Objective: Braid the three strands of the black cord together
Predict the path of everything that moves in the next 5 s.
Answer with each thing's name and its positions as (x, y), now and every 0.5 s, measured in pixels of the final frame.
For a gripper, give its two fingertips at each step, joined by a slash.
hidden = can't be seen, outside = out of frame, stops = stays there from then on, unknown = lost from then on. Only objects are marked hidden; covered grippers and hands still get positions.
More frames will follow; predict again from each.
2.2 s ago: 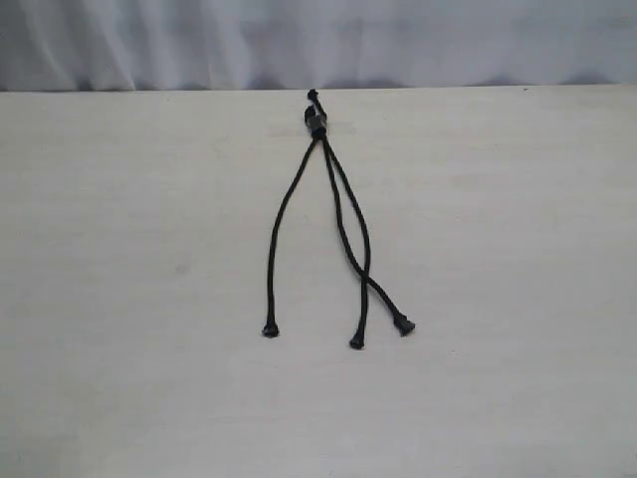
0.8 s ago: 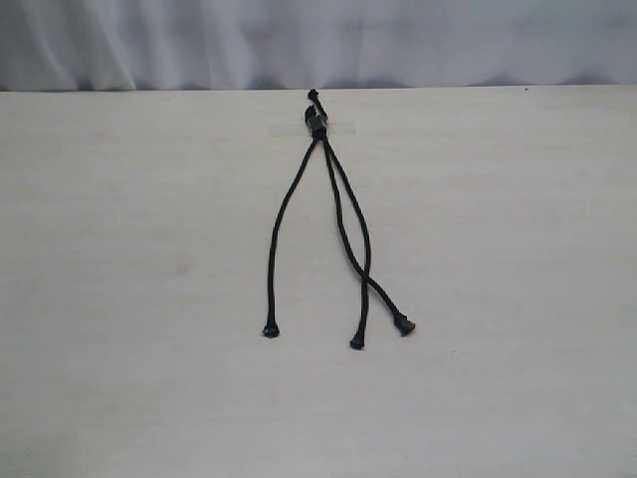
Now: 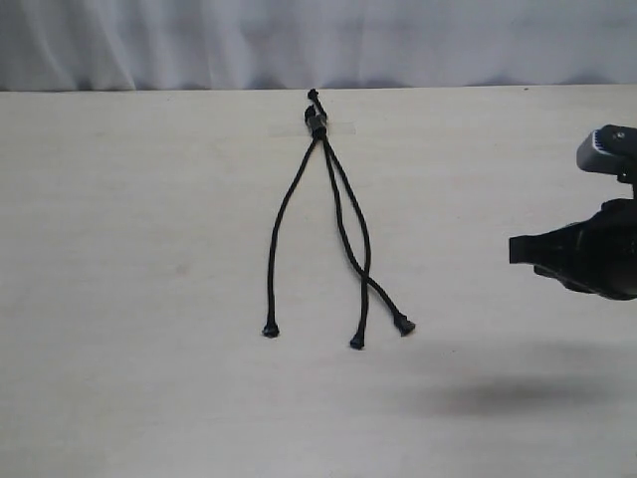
black three-strand cord: (329, 231) (329, 231) (329, 231) (318, 225) (309, 228) (306, 230) (308, 230) (308, 230) (315, 229) (332, 229) (336, 230)
robot's left gripper: outside outside outside (126, 287)/(127, 287) (136, 287)/(136, 287) (157, 286)/(157, 286) (158, 274)/(158, 274) (158, 274)/(158, 274) (158, 275)/(158, 275) (157, 275)/(158, 276) (194, 287)/(194, 287)
robot's right gripper: (539, 265)/(544, 265) (460, 268)/(471, 269) (368, 313)/(400, 303) (329, 273)/(333, 273) (221, 288)/(226, 288) (246, 312)/(275, 308) (280, 311)/(309, 303) (277, 306)/(308, 299) (288, 310)/(303, 306) (347, 277)/(351, 275) (368, 310)/(372, 308)

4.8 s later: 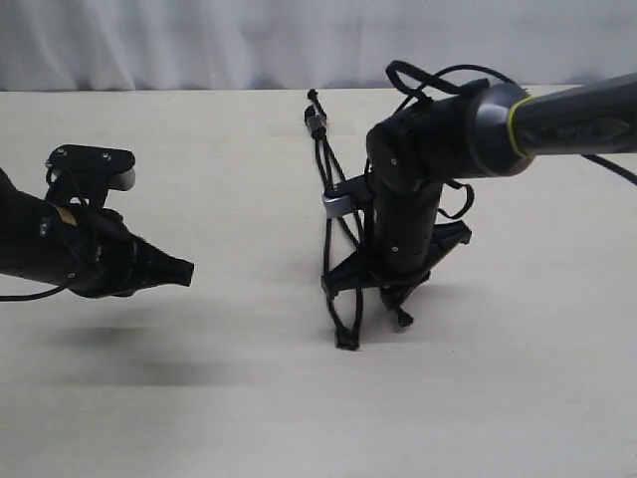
black three-strand cord: (344, 229) (329, 230) (323, 231) (322, 231) (321, 231) (317, 224) (332, 225) (345, 227) stops
robot's left gripper: (160, 279)/(160, 279) (230, 245)/(230, 245) (285, 255)/(304, 273) (327, 291)/(357, 321) (331, 325)/(332, 327) (285, 269)/(286, 270) (289, 300)/(291, 301) (333, 307)/(341, 310) (262, 285)/(297, 302) (242, 288)/(277, 308) (297, 280)/(335, 304)
robot's right gripper: (386, 305)/(390, 304) (354, 295)/(358, 295) (383, 260)/(417, 267) (399, 249)/(432, 259) (399, 248)/(432, 257) (395, 247)/(428, 257) (395, 247)/(427, 257) (397, 237)/(430, 247) (402, 233)/(437, 239) (355, 308)/(391, 296) (372, 325)/(376, 323)

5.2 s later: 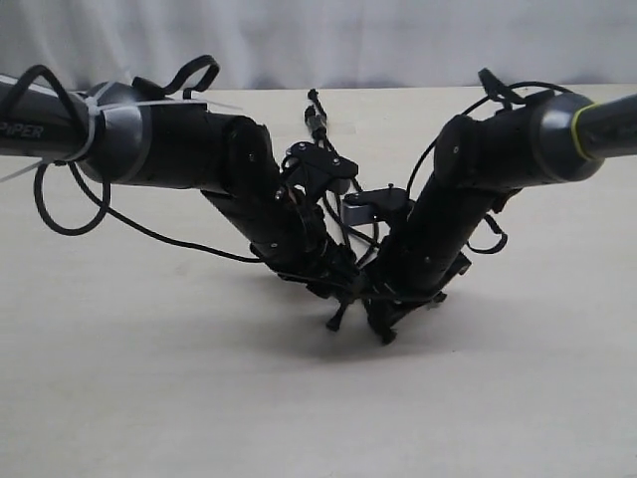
black three-strand cord: (348, 227) (353, 226) (345, 216) (346, 213) (339, 221) (338, 222) (338, 222) (336, 228) stops
robot's left gripper: (305, 272)/(348, 299) (325, 253)/(370, 276) (275, 253)/(317, 278) (268, 256)/(309, 282) (273, 286)/(313, 310) (315, 297)/(318, 298) (315, 303)/(316, 304) (319, 316)/(320, 316) (312, 317)/(346, 332) (163, 237)/(164, 237) outside
robot's right gripper: (371, 327)/(375, 326) (378, 323)/(381, 323) (377, 267)/(380, 267) (402, 241)/(405, 239) (387, 286)/(390, 285) (378, 299)/(381, 298) (399, 265)/(402, 263) (375, 330)/(378, 330) (359, 322)/(381, 323) (504, 269)/(508, 270) (622, 293)/(627, 292)

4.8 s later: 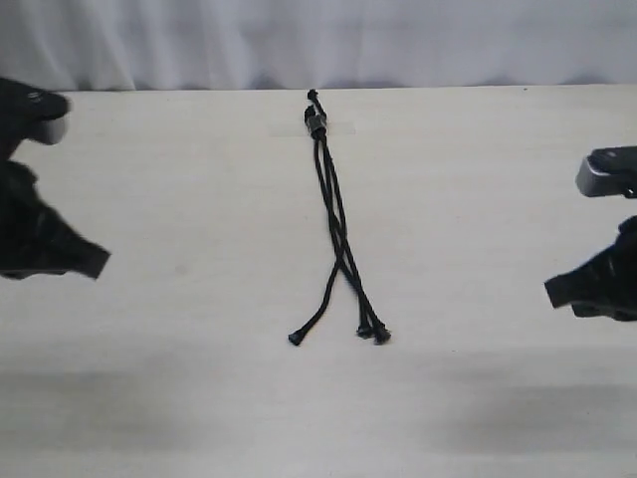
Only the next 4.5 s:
robot's left gripper: (61, 265)/(61, 265) outside outside outside outside outside outside outside stops
robot's right gripper: (573, 307)/(578, 306) outside outside outside outside stops

